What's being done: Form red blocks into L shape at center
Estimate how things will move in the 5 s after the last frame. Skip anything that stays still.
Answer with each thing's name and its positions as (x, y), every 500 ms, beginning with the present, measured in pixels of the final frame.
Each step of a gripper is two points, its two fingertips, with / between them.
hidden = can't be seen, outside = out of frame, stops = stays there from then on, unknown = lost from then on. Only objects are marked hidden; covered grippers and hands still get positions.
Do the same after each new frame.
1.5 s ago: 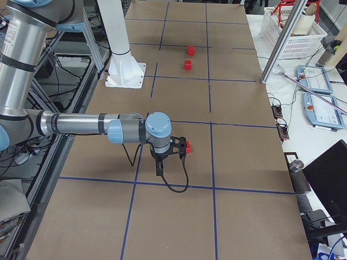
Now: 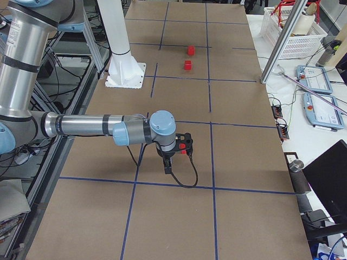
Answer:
red block: (185, 147) (185, 147) (185, 147) (185, 147) (185, 147) (185, 147) (185, 147) (185, 140) (185, 117) (181, 88) (179, 82)
robot's right gripper: (168, 152)/(169, 170) (170, 145)/(173, 162) (176, 137)/(180, 152) (180, 136)/(184, 150) (181, 137)/(185, 151) (180, 141)/(185, 154) (180, 142)/(185, 155) (183, 142)/(186, 153) (186, 120)/(188, 127) (180, 86)/(181, 92) (178, 71)/(177, 76)

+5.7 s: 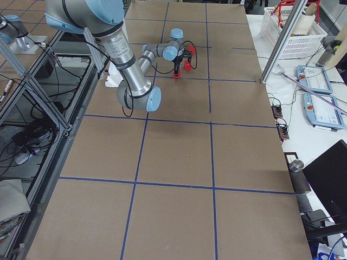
robot's left gripper: outside/(186, 1) outside/(186, 0) outside/(186, 0) outside/(186, 1) outside/(186, 1) outside/(186, 0) (190, 2)/(189, 5) (191, 19)/(190, 21) (185, 42)/(183, 45) (182, 56)/(181, 61) (181, 60)/(181, 66)
robot's right gripper: (177, 71)/(177, 76) (177, 72)/(176, 77) (177, 73)/(176, 78) (177, 73)/(176, 78) (177, 71)/(177, 79) (179, 66)/(178, 74) (180, 60)/(179, 70) (178, 66)/(176, 76) (177, 74)/(176, 85) (176, 83)/(175, 94) (176, 84)/(175, 95)

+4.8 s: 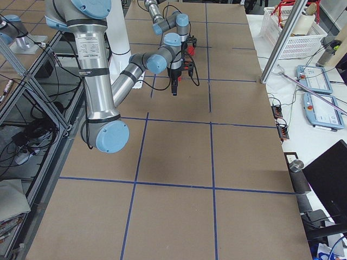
red block: (188, 65) (188, 65) (188, 65) (188, 65) (186, 68) (185, 71) (184, 74) stops
robot's left gripper: (181, 59)/(181, 65) (182, 61)/(182, 68) (185, 64)/(185, 70) (187, 64)/(187, 70) (187, 65)/(188, 70) (188, 67)/(189, 71) (187, 72)/(187, 77) (184, 74)/(184, 79) stops

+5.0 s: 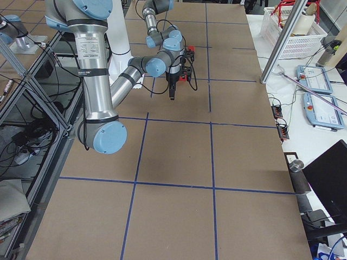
robot's left gripper: (183, 74)/(183, 79) (182, 72)/(182, 78) (186, 60)/(187, 66) (195, 47)/(195, 53) (196, 42)/(198, 48) (194, 44)/(197, 50) (193, 45)/(195, 51) (191, 46)/(192, 53) (190, 48)/(191, 53) stops

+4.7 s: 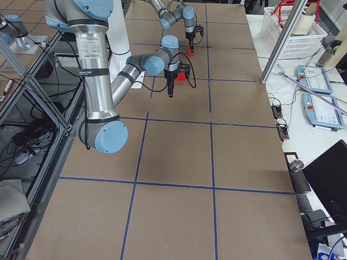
red block: (191, 50) (188, 52) hidden hidden hidden hidden hidden (182, 69) stops
robot's left gripper: (190, 49)/(190, 53) (188, 50)/(189, 54) (180, 56)/(182, 60) (173, 60)/(178, 62) (173, 63)/(180, 64) (176, 66)/(183, 66) (177, 68)/(184, 68) stops

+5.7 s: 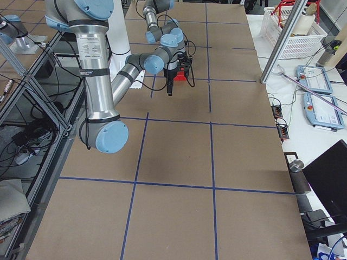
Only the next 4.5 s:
robot's left gripper: (180, 69)/(187, 68) (180, 70)/(186, 69) (179, 70)/(186, 69) (176, 69)/(187, 68) (175, 66)/(187, 66) (175, 54)/(186, 55) (175, 39)/(182, 44) (178, 25)/(181, 31) (186, 13)/(186, 18) (193, 2)/(191, 7)
robot's right gripper: (171, 85)/(170, 95) (171, 85)/(170, 95) (171, 85)/(170, 95) (171, 85)/(170, 96) (171, 85)/(170, 96) (170, 88)/(168, 98) (169, 95)/(166, 105) (170, 104)/(168, 115) (171, 116)/(170, 129) (167, 130)/(168, 145)

